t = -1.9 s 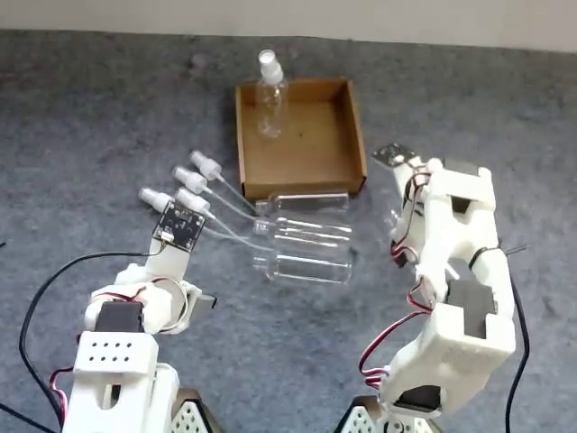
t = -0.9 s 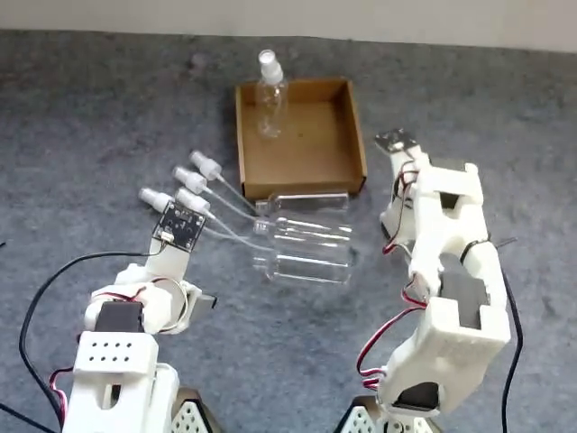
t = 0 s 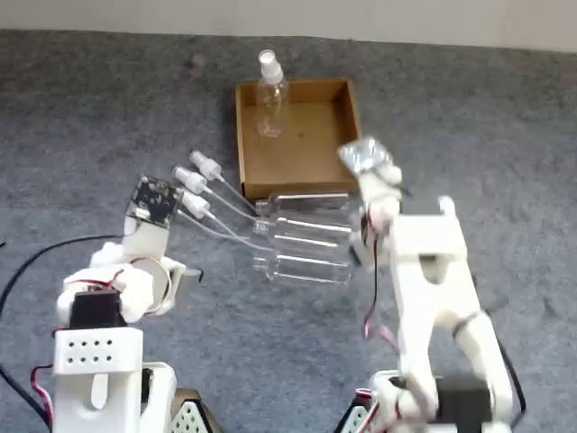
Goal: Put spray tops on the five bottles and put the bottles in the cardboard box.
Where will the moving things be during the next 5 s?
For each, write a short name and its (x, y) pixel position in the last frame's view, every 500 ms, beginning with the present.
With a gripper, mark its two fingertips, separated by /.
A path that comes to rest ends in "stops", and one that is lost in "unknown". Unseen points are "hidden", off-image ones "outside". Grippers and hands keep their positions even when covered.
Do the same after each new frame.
clear plastic bottle: hidden (378, 270) (375, 274) (375, 275) (375, 276) hidden hidden (242, 294) stops
white spray top with tube: (179, 213) (179, 213) (176, 213) (162, 213) (147, 214) (140, 227) (133, 225) (132, 216) (145, 213) (152, 207) (178, 212)
left gripper: (147, 263)/(201, 275) (132, 216)/(181, 217) (135, 210)/(163, 190) (132, 200)/(155, 186) (129, 189)/(147, 182) (127, 179)/(147, 173) (113, 176)/(139, 171) (95, 177)/(127, 168) (105, 176)/(136, 165) (115, 171)/(145, 161) (148, 175)/(178, 167)
right gripper: (379, 254)/(412, 240) (368, 276)/(404, 261) (364, 282)/(399, 264) (364, 282)/(399, 265) (363, 283)/(398, 266) (322, 276)/(355, 254) (266, 286)/(295, 257) (231, 305)/(259, 273) (233, 309)/(261, 278) stops

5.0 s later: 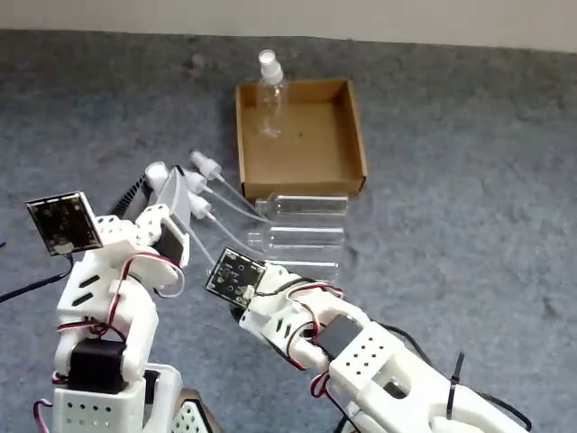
clear plastic bottle: (243, 297) (261, 262) (266, 268) (267, 269) (266, 268) (266, 268) (266, 268) (270, 247) (281, 193) (279, 166) (257, 176)
white spray top with tube: (178, 212) (234, 225) (240, 224) (243, 225) (242, 225) (242, 225) (242, 225) (249, 202) (268, 145) (270, 117) (246, 131)
left gripper: (148, 175)/(178, 167) (207, 202)/(239, 199) (213, 204)/(258, 206) (209, 200)/(262, 211) (171, 189)/(228, 193) (157, 177)/(208, 177) (164, 176)/(215, 178) (169, 178)/(220, 181) (171, 185)/(222, 188) (180, 198)/(236, 208) (198, 221)/(268, 248)
right gripper: (233, 309)/(261, 278) (236, 271)/(267, 237) (242, 275)/(272, 234) (240, 275)/(273, 231) (239, 274)/(271, 231) (239, 274)/(271, 231) (239, 274)/(271, 231) (244, 251)/(278, 212) (257, 195)/(295, 165) (256, 170)/(297, 146) (237, 194)/(278, 169)

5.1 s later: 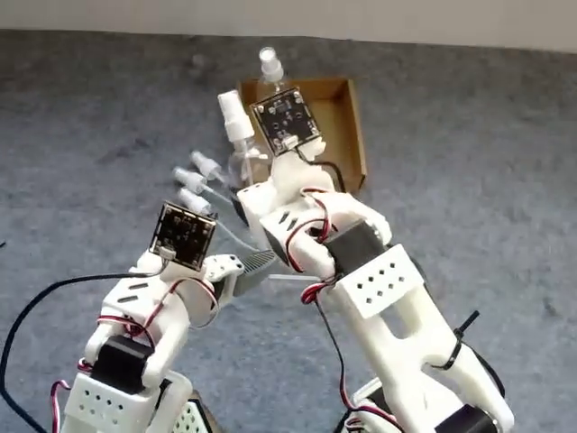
clear plastic bottle: (252, 178) (263, 190) (281, 181) (311, 140) (334, 105) (330, 98) (326, 92) (325, 91) (324, 92) (324, 95) (326, 97)
white spray top with tube: (242, 134) (259, 148) (283, 142) (315, 106) (341, 76) (336, 69) (332, 61) (330, 61) (329, 63) (328, 66) hidden
left gripper: (202, 226)/(275, 256) (198, 222)/(271, 251) (194, 219)/(267, 246) (190, 217)/(263, 243) (188, 216)/(260, 241) stops
right gripper: (234, 198)/(274, 174) (239, 201)/(285, 178) (256, 185)/(304, 166) (292, 144)/(333, 130) (319, 108)/(356, 100) (315, 101)/(351, 93) (310, 93)/(346, 86) (308, 91)/(345, 85) (307, 91)/(344, 86) (306, 90)/(346, 86) (306, 88)/(352, 83)

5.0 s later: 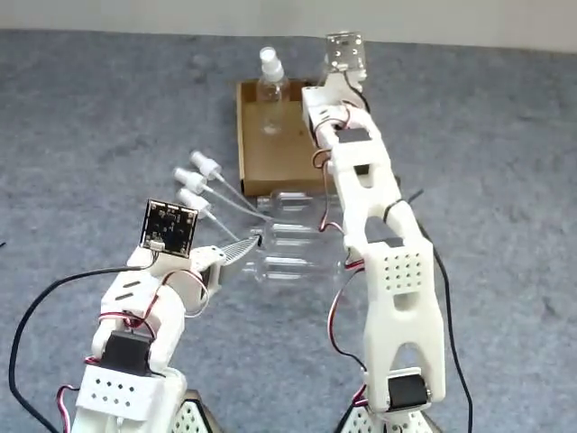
left gripper: (188, 216)/(260, 238) (188, 216)/(260, 238) (188, 216)/(260, 238) (188, 216)/(260, 238) (179, 215)/(252, 233) (147, 221)/(223, 228) (103, 242)/(177, 236) (86, 252)/(160, 242) stops
right gripper: (306, 88)/(352, 83) (308, 78)/(366, 77) (310, 75)/(369, 73) (316, 30)/(381, 32) (309, 42)/(378, 37) (284, 104)/(350, 86) (261, 153)/(323, 126) (259, 234)/(308, 199) (267, 282)/(306, 244) (275, 288)/(308, 251) (289, 289)/(314, 255)

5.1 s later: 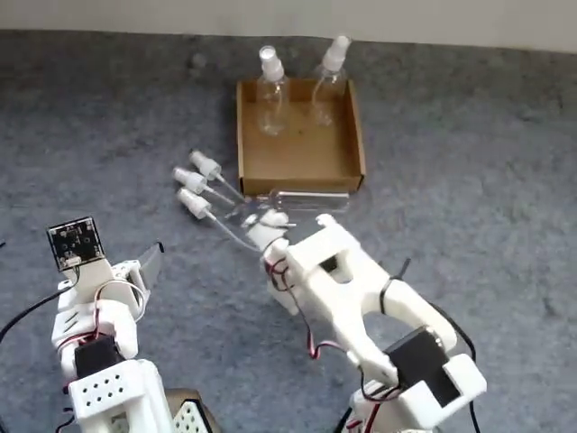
clear plastic bottle: hidden (417, 239) (478, 256) hidden hidden hidden hidden hidden hidden hidden hidden
clear plastic bottle: (302, 231) (314, 225) stops
clear plastic bottle: (306, 203) (314, 193) stops
right gripper: (292, 290)/(316, 256) (401, 263)/(424, 229) (457, 272)/(481, 243) (457, 263)/(486, 237) (453, 259)/(482, 233) (449, 262)/(476, 233) (451, 263)/(478, 234) (450, 263)/(477, 234) (448, 262)/(476, 234) (444, 258)/(474, 232) (429, 244)/(463, 227)

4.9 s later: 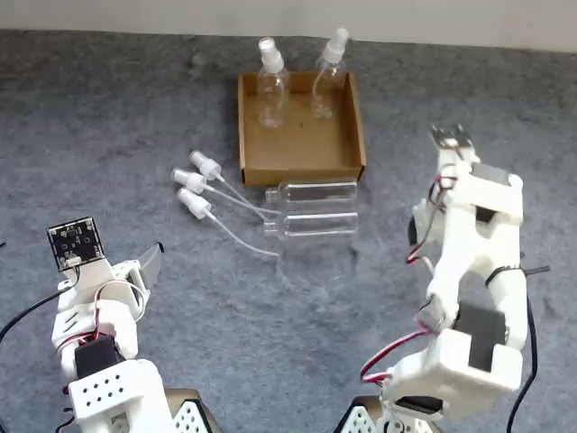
white spray top with tube: (214, 218) (214, 218) (214, 218) (213, 218) (211, 217) (210, 217) (188, 233) (157, 262) (166, 274) (152, 245) (145, 217)
left gripper: (87, 253)/(161, 244) (103, 244)/(172, 243) (120, 219)/(179, 216) (137, 206)/(184, 201) (154, 207)/(189, 199) (171, 209)/(194, 198) (167, 217)/(184, 209) (150, 234)/(169, 234) (169, 250)/(187, 257) (156, 200)/(177, 200) (120, 188)/(151, 181)
right gripper: (436, 248)/(470, 230) (384, 238)/(422, 225) (345, 279)/(384, 261) (324, 302)/(363, 280) (323, 303)/(362, 281) (323, 304)/(362, 282) (323, 305)/(362, 282) (323, 305)/(362, 282) (323, 305)/(362, 282) (298, 297)/(333, 269) (248, 290)/(279, 259)

